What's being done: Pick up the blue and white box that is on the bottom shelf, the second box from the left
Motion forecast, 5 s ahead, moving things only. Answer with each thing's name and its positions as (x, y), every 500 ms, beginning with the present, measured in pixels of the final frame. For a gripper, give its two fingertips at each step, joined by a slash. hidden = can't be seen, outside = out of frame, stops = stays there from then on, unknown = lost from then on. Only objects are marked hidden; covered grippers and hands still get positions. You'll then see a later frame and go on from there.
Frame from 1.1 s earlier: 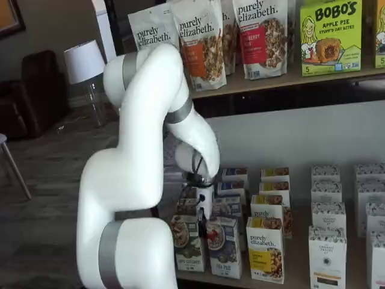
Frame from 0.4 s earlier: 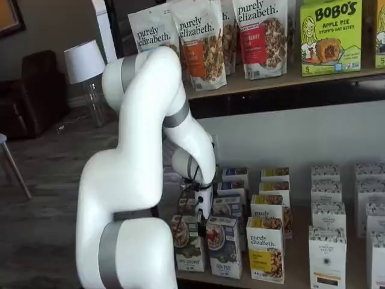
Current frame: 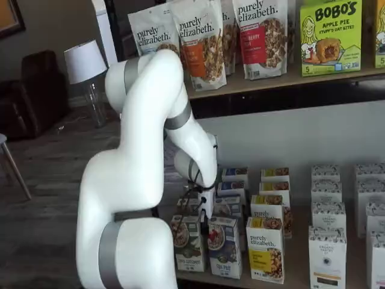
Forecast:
gripper: (205, 232)/(210, 212) (209, 232)/(214, 212) (212, 233)/(216, 213) (214, 232)/(218, 212) (217, 233)/(221, 213) (218, 236)/(221, 217) (217, 239)/(221, 220) (217, 241)/(220, 223) (217, 240)/(220, 226) (217, 240)/(219, 228) (217, 239)/(219, 229)

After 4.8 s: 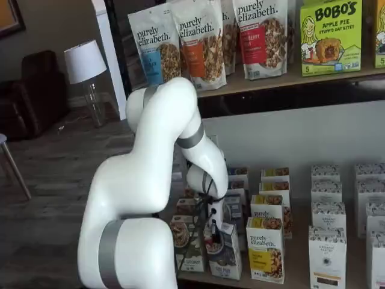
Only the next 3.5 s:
blue and white Flax Plus box: (223, 250) (220, 251) (217, 252) (213, 251) (208, 250) (202, 246) (193, 236) (185, 225)
gripper: (217, 239)/(219, 229) (216, 239)/(218, 229) (211, 238)/(214, 229) (205, 240)/(208, 230) (200, 240)/(203, 229) (194, 233)/(198, 222) (185, 221)/(189, 210) (175, 207)/(179, 196)

